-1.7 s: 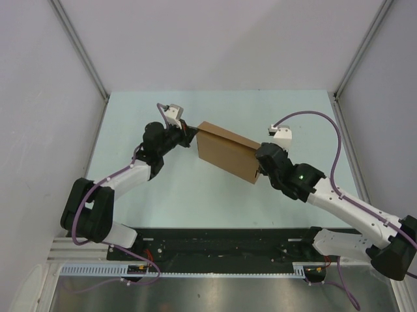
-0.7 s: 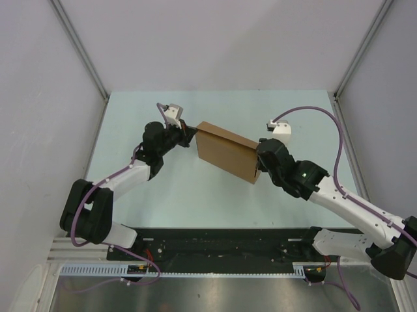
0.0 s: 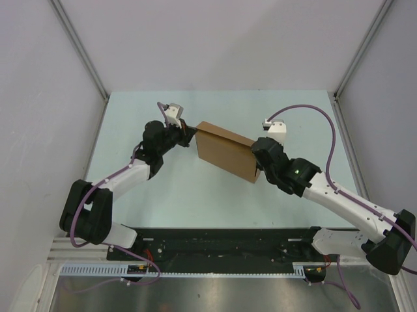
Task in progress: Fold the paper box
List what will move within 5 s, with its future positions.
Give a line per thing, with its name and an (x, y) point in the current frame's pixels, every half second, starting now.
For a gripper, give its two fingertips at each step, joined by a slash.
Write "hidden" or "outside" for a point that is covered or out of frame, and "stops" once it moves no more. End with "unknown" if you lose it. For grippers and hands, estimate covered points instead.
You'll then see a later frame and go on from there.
robot's left gripper: (196, 129)/(196, 129) (197, 130)/(197, 130) (197, 130)/(197, 130) (197, 130)/(197, 130) (197, 130)/(197, 130) (198, 130)/(198, 130) (198, 130)/(198, 130) (198, 130)/(198, 130) (188, 131)/(198, 135) (174, 143)/(187, 146) (177, 133)/(191, 131)
robot's right gripper: (261, 154)/(266, 154) (263, 152)/(263, 152) (264, 152)/(264, 152) (267, 164)/(267, 164) (265, 149)/(281, 151) (265, 147)/(279, 153) (263, 147)/(272, 155) (263, 151)/(266, 154) (264, 151)/(267, 155) (266, 150)/(270, 154) (267, 151)/(271, 155)

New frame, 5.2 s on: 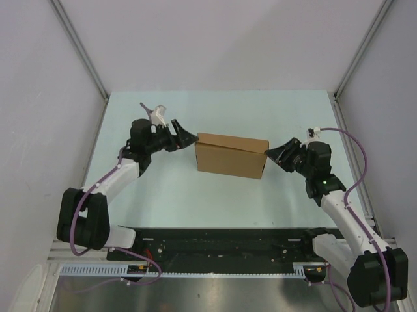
brown cardboard box: (232, 155) (232, 155) (232, 155) (232, 155) (232, 155) (232, 155) (232, 157) (230, 166) (231, 173) (231, 173) (230, 166)
robot's left gripper: (187, 141)/(198, 138) (194, 142)/(200, 140) (197, 142)/(200, 141) (197, 141)/(200, 140) (197, 141)/(200, 140) (197, 142)/(200, 141) (197, 145)/(200, 144) (194, 168)/(197, 168) (187, 194)/(196, 191) (189, 185)/(202, 179) (199, 173)/(209, 168)
robot's right gripper: (267, 152)/(271, 156) (267, 152)/(271, 156) (267, 153)/(273, 158) (270, 148)/(279, 155) (271, 146)/(280, 153) (264, 145)/(274, 152) (263, 152)/(268, 154) (261, 169)/(268, 171) (262, 189)/(277, 193) (263, 169)/(277, 176) (251, 163)/(262, 168)

